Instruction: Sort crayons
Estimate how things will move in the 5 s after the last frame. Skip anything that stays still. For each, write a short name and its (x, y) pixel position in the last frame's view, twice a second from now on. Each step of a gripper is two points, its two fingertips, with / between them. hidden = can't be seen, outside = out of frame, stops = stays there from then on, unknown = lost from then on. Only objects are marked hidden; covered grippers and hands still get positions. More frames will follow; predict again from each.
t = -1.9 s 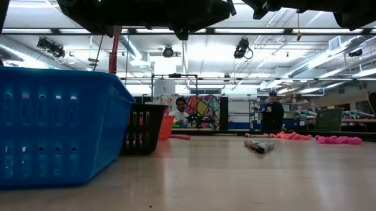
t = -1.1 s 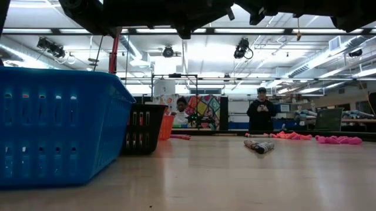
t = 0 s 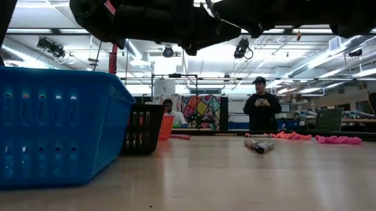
gray crayon: (215, 13) hidden (123, 36) hidden hidden hidden hidden hidden hidden hidden hidden
pinkish-red crayon: (183, 137) (183, 137) (183, 137) (183, 137) (183, 137) (183, 137) (183, 137) (183, 137) (187, 137) (194, 134) (211, 116)
robot's left gripper: (239, 31)/(239, 30) (195, 44)/(195, 42) (119, 68)/(117, 65) (90, 120)/(89, 118) (92, 118)/(88, 113) (141, 83)/(141, 81) (150, 82)/(150, 81) (140, 56)/(140, 57) (137, 57)/(137, 57) (138, 56)/(137, 57) (141, 72)/(140, 75)
robot's right gripper: (213, 9)/(213, 13) (239, 16)/(239, 21) (234, 51)/(233, 52) (229, 55)/(226, 57) (229, 56)/(227, 58) (228, 74)/(226, 75) (196, 112)/(200, 109) (181, 129)/(187, 127) (184, 142)/(189, 140) (198, 140)/(198, 140) (216, 121)/(216, 120)

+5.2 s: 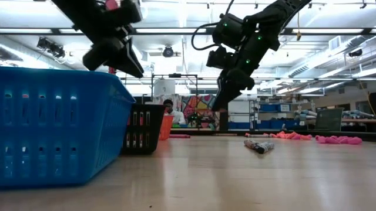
pinkish-red crayon: (217, 109) (191, 96) (162, 93) hidden hidden hidden hidden hidden hidden hidden hidden
robot's left gripper: (143, 73)/(142, 77) (149, 88)/(148, 92) (139, 83)/(138, 87) (129, 86)/(130, 88) (128, 88)/(128, 91) (130, 89)/(131, 91) (135, 105)/(136, 106) (137, 108)/(139, 109) stops
robot's right gripper: (213, 110)/(213, 110) (197, 96)/(197, 96) (168, 96)/(168, 96) (146, 105)/(146, 105) (149, 119)/(149, 119) (153, 105)/(153, 105) (174, 95)/(174, 95) (184, 121)/(185, 121) (181, 128)/(184, 128) (186, 129)/(189, 130) (212, 138)/(208, 138)

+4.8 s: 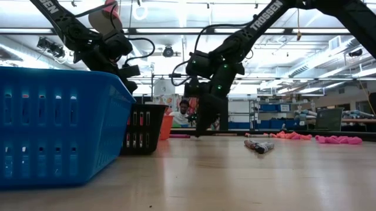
gray crayon: (256, 144) (256, 144) (256, 144) (256, 144) (257, 144) (258, 144) (257, 144) (255, 144) (259, 144) (265, 144) (262, 138)
black crayon: (263, 147) (263, 147) (263, 147) (263, 147) (269, 147) (280, 148) (299, 149) (318, 150) (329, 150) (337, 151) (340, 151)
black crayon: (266, 148) (266, 148) (266, 148) (266, 148) (278, 149) (298, 151) (342, 153) hidden hidden hidden hidden
robot's left gripper: (136, 110)/(138, 111) (136, 110)/(139, 110) (142, 108)/(144, 108) (145, 108)/(147, 108) (144, 109)/(146, 109) (144, 109)/(145, 110) (143, 110)/(145, 110) (142, 111)/(144, 111) (141, 111)/(143, 111) (141, 111)/(143, 111) (145, 108)/(147, 108)
robot's right gripper: (196, 135)/(196, 135) (225, 126)/(218, 127) (240, 129)/(228, 128) (252, 134)/(238, 133) (251, 136)/(237, 135) (251, 142)/(237, 140) (240, 134)/(227, 133) (263, 132)/(250, 131) (267, 140)/(252, 139) (270, 146)/(261, 145) (264, 142)/(263, 142)

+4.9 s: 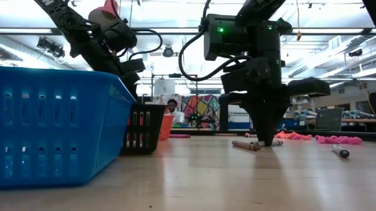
gray crayon: (266, 144) (245, 117) (203, 85) (170, 52) (172, 32) (171, 20) (171, 21) (172, 27) (170, 36) (146, 53) (134, 77)
robot's left gripper: (142, 111)/(144, 111) (157, 97)/(158, 98) (162, 89)/(162, 88) (168, 76)/(168, 75) (177, 61)/(177, 59) (182, 59)/(183, 57) (186, 46)/(186, 44) (186, 44)/(186, 44) (183, 53)/(183, 53) (153, 68)/(153, 66) (119, 81)/(118, 77)
robot's right gripper: (266, 145)/(265, 145) (249, 121)/(247, 120) (204, 85)/(203, 85) (170, 51)/(170, 52) (171, 31)/(171, 32) (170, 20)/(170, 20) (170, 20)/(170, 21) (171, 27)/(171, 28) (174, 37)/(175, 40) (213, 56)/(215, 56) (225, 71)/(227, 71)

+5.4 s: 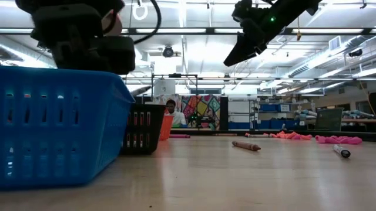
robot's left gripper: (108, 122)/(107, 119) (104, 131)/(102, 128) (129, 90)/(123, 84) (177, 80)/(174, 81) (184, 88)/(182, 90) (193, 80)/(192, 83) stops
robot's right gripper: (225, 65)/(227, 66) (232, 62)/(234, 64) (233, 60)/(233, 65) (289, 96)/(292, 100) outside outside outside outside outside outside outside

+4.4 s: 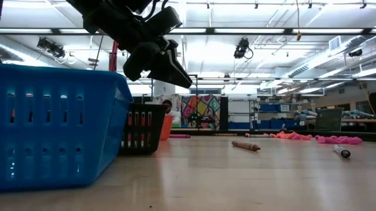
black crayon: hidden hidden (343, 111) (248, 67) (222, 27) (202, 8) (195, 15) (195, 14) (190, 25) (181, 43) (149, 50)
robot's left gripper: (191, 82)/(190, 85) (191, 82)/(190, 85) (195, 78)/(193, 78) (202, 67)/(202, 64) (206, 54)/(207, 48) (209, 46)/(211, 38) (210, 42)/(212, 34) (209, 45)/(209, 42) (209, 45)/(209, 43) (196, 57)/(196, 56) (138, 75)/(137, 74)
robot's right gripper: outside outside (331, 113)/(332, 114) (244, 70)/(244, 71) (211, 27)/(211, 28) (203, 12)/(203, 13) (193, 23)/(193, 24) (193, 25)/(193, 26) (194, 28)/(194, 31) (213, 33)/(212, 38) (226, 64)/(225, 67)

